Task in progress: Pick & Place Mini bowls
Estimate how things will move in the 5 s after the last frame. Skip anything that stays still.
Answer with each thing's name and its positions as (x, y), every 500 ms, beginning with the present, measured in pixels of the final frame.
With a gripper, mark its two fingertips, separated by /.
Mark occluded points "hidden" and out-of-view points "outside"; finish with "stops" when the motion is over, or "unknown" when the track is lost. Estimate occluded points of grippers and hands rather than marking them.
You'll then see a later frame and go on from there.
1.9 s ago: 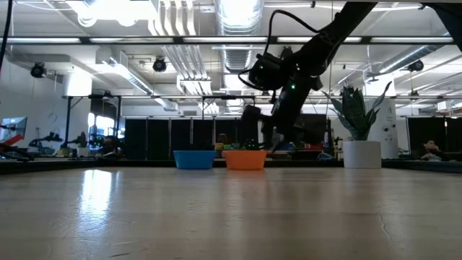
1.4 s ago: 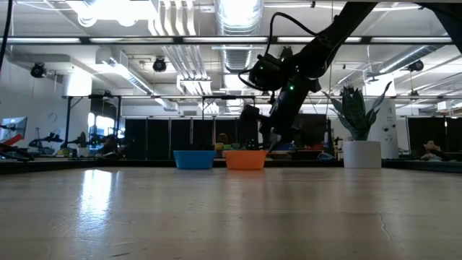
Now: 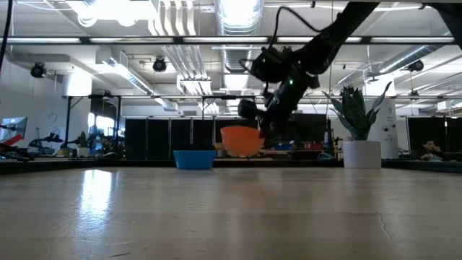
orange mini bowl: (243, 141) (252, 81) (258, 45) hidden hidden hidden hidden hidden hidden hidden hidden
robot's left gripper: outside outside outside outside outside outside outside outside outside outside (162, 24)/(163, 24)
robot's right gripper: (261, 145)/(261, 145) (256, 95)/(256, 95) (271, 37)/(271, 37) outside outside outside outside outside outside outside outside

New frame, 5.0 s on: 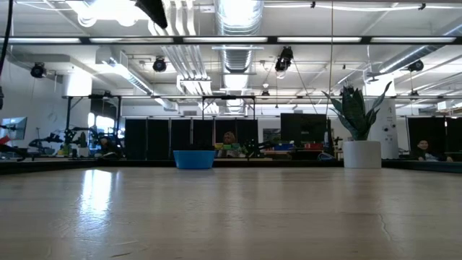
blue mini bowl: (194, 160) (194, 160) (194, 160) (194, 160) (194, 160) (194, 160) (194, 159) (194, 158) (190, 157) (187, 138) (184, 96)
robot's left gripper: (162, 24)/(163, 24) (158, 68)/(161, 67) (163, 110)/(166, 109) (168, 125)/(172, 124) (158, 121)/(162, 120) (149, 134)/(153, 133) (162, 143)/(166, 141) (170, 148)/(174, 146) (171, 151)/(174, 150) (171, 143)/(171, 143) (164, 92)/(164, 92)

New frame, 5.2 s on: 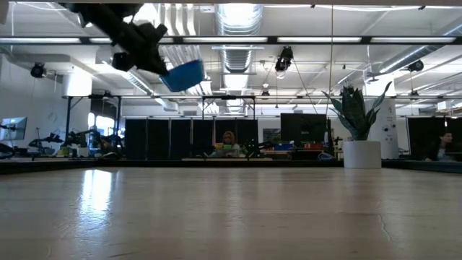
blue mini bowl: (183, 76) (204, 52) (224, 27) (230, 15) (233, 10) (235, 8) hidden hidden hidden hidden hidden
robot's left gripper: (165, 73)/(165, 73) (180, 37)/(180, 37) (203, 18)/(203, 18) (208, 1)/(208, 1) outside outside outside outside outside outside outside

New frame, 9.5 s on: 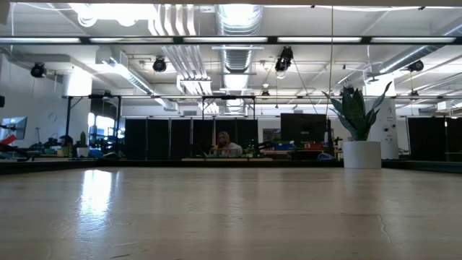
robot's left gripper: outside outside outside (91, 3)/(91, 3) (100, 24)/(100, 24) (106, 41)/(106, 41) (109, 59)/(109, 59) (114, 65)/(114, 65) stops
robot's right gripper: outside outside outside outside (428, 4)/(428, 4) (430, 23)/(430, 24) (433, 24)/(433, 24) (433, 25)/(433, 25) (439, 23)/(439, 23) stops

